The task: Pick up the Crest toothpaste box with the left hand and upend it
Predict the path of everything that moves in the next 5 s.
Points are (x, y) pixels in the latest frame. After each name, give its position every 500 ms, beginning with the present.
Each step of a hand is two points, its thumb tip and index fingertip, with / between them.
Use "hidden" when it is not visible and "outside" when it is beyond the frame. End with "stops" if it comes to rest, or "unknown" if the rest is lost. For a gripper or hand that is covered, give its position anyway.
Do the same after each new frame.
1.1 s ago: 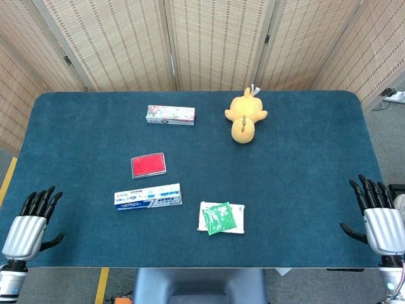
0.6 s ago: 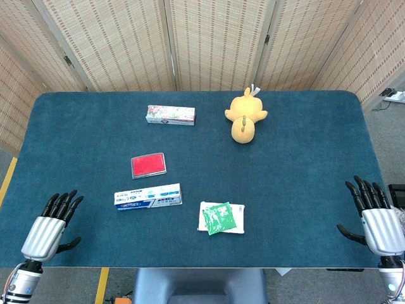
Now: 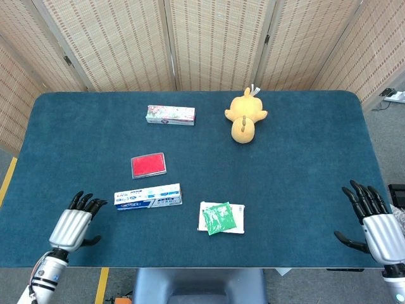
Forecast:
blue and white Crest toothpaste box: (148, 197) (148, 197) (148, 197) (148, 197) (147, 195) (148, 193) (153, 191) (151, 187) (137, 180) (111, 160) (95, 159)
blue and white toothpaste tube: hidden hidden hidden hidden hidden hidden hidden hidden (144, 182) (140, 177) (133, 178)
left robot hand: (101, 237)/(107, 202) (117, 225)/(123, 195) (120, 214)/(125, 185) (121, 211)/(125, 184) (122, 208)/(124, 186) (122, 203)/(123, 184) (126, 199)/(130, 177) (126, 191)/(136, 165) (120, 184)/(132, 156) (100, 166)/(114, 139) (89, 166)/(100, 140)
right robot hand: (335, 232)/(342, 187) (338, 234)/(347, 189) (341, 232)/(351, 187) (343, 229)/(353, 184) (343, 228)/(354, 183) (343, 228)/(355, 183) (344, 229)/(355, 184) (341, 230)/(351, 186) (338, 231)/(346, 187) (338, 230)/(347, 186) (340, 229)/(350, 185)

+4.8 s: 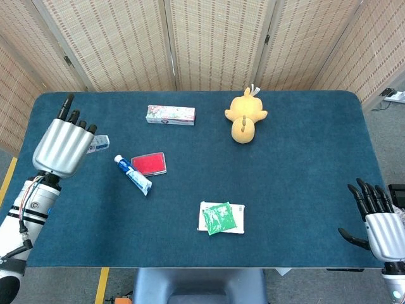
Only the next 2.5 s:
blue and white Crest toothpaste box: (82, 146) (114, 180) (122, 199) (118, 177) (121, 172) (125, 167)
left robot hand: (81, 154)/(96, 127) (101, 183)/(106, 159) (109, 208)/(121, 173) (97, 196)/(108, 150) (81, 203)/(88, 157) (56, 217)/(50, 173)
right robot hand: (339, 229)/(348, 185) (341, 229)/(352, 185) (342, 230)/(353, 186) (340, 231)/(351, 187) (339, 230)/(348, 186) (330, 230)/(335, 187)

